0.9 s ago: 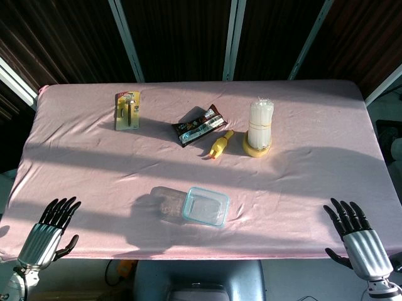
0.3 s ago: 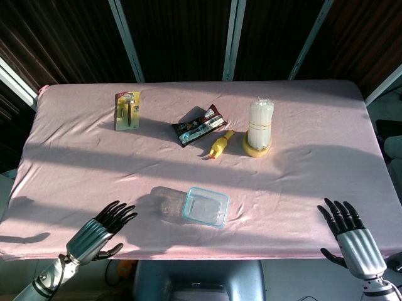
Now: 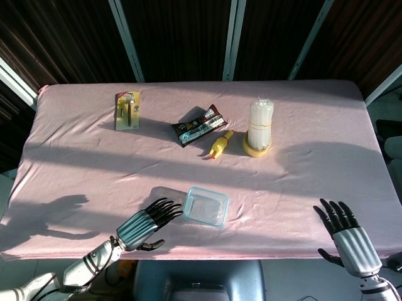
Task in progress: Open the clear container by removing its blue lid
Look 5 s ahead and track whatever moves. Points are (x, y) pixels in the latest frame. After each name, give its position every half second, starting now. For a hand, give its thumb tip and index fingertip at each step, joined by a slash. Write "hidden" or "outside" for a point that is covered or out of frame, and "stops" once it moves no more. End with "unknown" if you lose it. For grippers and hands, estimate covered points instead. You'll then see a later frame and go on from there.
blue plastic lid: (206, 206) (206, 206) (206, 206) (207, 206) (211, 210) (217, 215) stops
clear plastic container: (205, 208) (205, 208) (205, 208) (206, 208) (211, 212) (216, 216) stops
left robot hand: (164, 241)/(183, 212) (192, 231)/(212, 204) (197, 225)/(217, 198) (199, 222)/(217, 194) (203, 226)/(221, 197) (209, 231)/(227, 200) (211, 232)/(228, 202) stops
right robot hand: (318, 250)/(313, 206) (320, 250)/(315, 206) (322, 250)/(318, 206) (323, 250)/(318, 206) (307, 248)/(297, 207) (273, 240)/(259, 211) (244, 241)/(234, 223) (235, 241)/(228, 228) (233, 240)/(228, 228) (233, 239)/(228, 227) (233, 237)/(228, 224)

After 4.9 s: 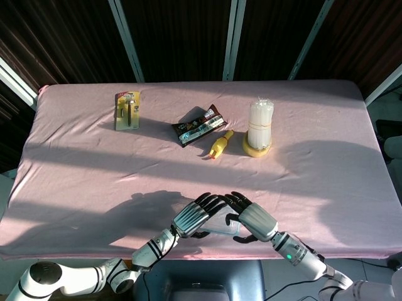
blue plastic lid: (218, 216) (217, 216) (217, 214) (216, 213) (215, 212) (215, 212) (214, 212) (217, 210) (222, 202) (243, 186) (257, 180)
left robot hand: (210, 232)/(227, 203) (209, 231)/(227, 204) (208, 231)/(225, 204) (206, 231)/(224, 204) (205, 231)/(223, 206) (205, 232)/(223, 207) (205, 233)/(224, 208) (206, 235)/(226, 210) (205, 232)/(226, 208) (188, 221)/(206, 196) (161, 216)/(175, 188)
right robot hand: (233, 238)/(228, 225) (232, 235)/(227, 221) (234, 230)/(229, 216) (233, 225)/(227, 211) (231, 220)/(226, 209) (229, 218)/(226, 210) (227, 218)/(228, 214) (228, 216)/(230, 214) (234, 209)/(237, 207) (256, 194)/(258, 191) (266, 191)/(258, 178)

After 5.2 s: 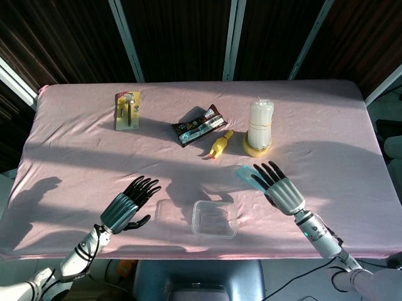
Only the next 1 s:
blue plastic lid: (257, 181) (256, 189) (256, 189)
left robot hand: (150, 215)/(161, 187) (115, 221)/(122, 190) (68, 231)/(68, 198)
right robot hand: (265, 194)/(251, 175) (288, 221)/(270, 186) (350, 238)/(357, 193)

